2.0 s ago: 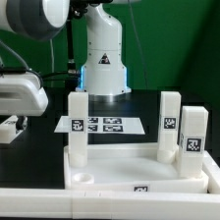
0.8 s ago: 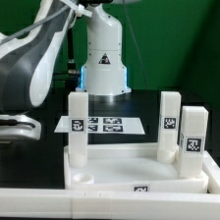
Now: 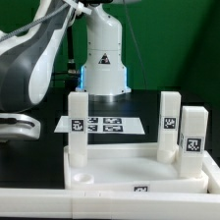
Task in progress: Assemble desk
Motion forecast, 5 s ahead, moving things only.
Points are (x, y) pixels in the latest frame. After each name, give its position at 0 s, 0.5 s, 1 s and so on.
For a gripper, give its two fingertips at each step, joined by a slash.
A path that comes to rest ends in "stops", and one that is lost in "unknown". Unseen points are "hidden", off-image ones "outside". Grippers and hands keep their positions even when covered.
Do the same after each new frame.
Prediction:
white desk leg: (5, 130) (5, 118) (9, 106) (14, 102) (14, 112) (20, 111) (32, 113) (25, 117) (51, 118) (66, 120) (86, 123)
gripper: outside/(6, 137) outside/(8, 113) outside/(5, 114) outside/(8, 105) outside/(14, 101) outside/(14, 95) (18, 86)/(39, 88) (13, 85)/(34, 88) (41, 84)/(64, 87) (52, 87)/(75, 89) (73, 86)/(96, 87)

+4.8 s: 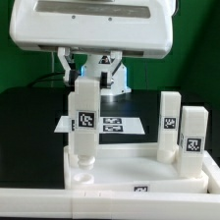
white desk leg: (87, 121) (84, 125) (84, 129) (83, 132) (83, 136) (82, 139) (79, 141) (77, 142) stops
gripper: (76, 85)/(99, 87) (74, 91)/(97, 93) (73, 98)/(95, 100) (73, 98)/(96, 100) (75, 100)/(97, 102) (76, 109)/(98, 111) (73, 109)/(95, 111) (57, 107)/(104, 113) (48, 92)/(97, 97) (53, 104)/(101, 107) (53, 111)/(101, 112)

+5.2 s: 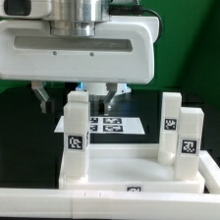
white desk top with attached legs: (131, 170) (131, 170) (130, 170) (129, 169) (128, 169) (127, 168) (127, 168) (127, 168) (127, 168) (126, 168) (125, 168)
gripper: (53, 113)/(98, 114) (65, 113)/(86, 114) (65, 113)/(86, 115) (68, 113)/(83, 117) (76, 114)/(82, 119) (71, 113)/(90, 123) (62, 116)/(101, 123) (57, 119)/(104, 121) (54, 120)/(102, 119) (60, 120)/(92, 120) (65, 120)/(87, 121)

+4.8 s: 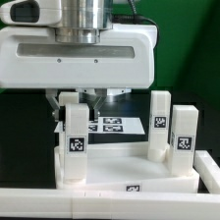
gripper: (65, 120)/(87, 120) (67, 120)/(86, 122) (69, 120)/(83, 125) (76, 121)/(81, 126) (65, 117)/(90, 128) (58, 120)/(101, 126) (55, 121)/(104, 124) (53, 123)/(98, 123) (65, 123)/(87, 123) (65, 123)/(85, 126) (69, 122)/(82, 127)

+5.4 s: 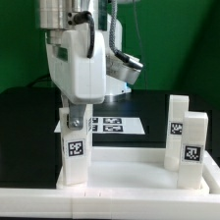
gripper: (70, 122)/(75, 128) (70, 121)/(77, 130) (66, 121)/(95, 132) (58, 125)/(102, 132) (53, 127)/(101, 130) (59, 128)/(92, 129) (65, 128)/(86, 129) (66, 128)/(83, 131) (71, 127)/(78, 133) (75, 127)/(78, 135) (69, 121)/(91, 136)

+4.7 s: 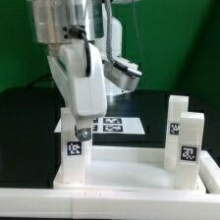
white desk leg: (74, 148) (74, 148) (74, 148) (72, 147) (70, 146) (68, 146) (67, 147) (68, 148) (69, 149) stops
white desk top with attached legs: (130, 174) (130, 174) (130, 174) (127, 173) (124, 173) stops
gripper: (74, 121)/(83, 137) (64, 122)/(94, 134) (54, 123)/(97, 129) (44, 126)/(93, 127) (54, 127)/(85, 127) (58, 126)/(80, 128) (55, 126)/(74, 129) (56, 126)/(68, 131) (61, 125)/(64, 132) (66, 124)/(79, 136) (58, 125)/(92, 135)

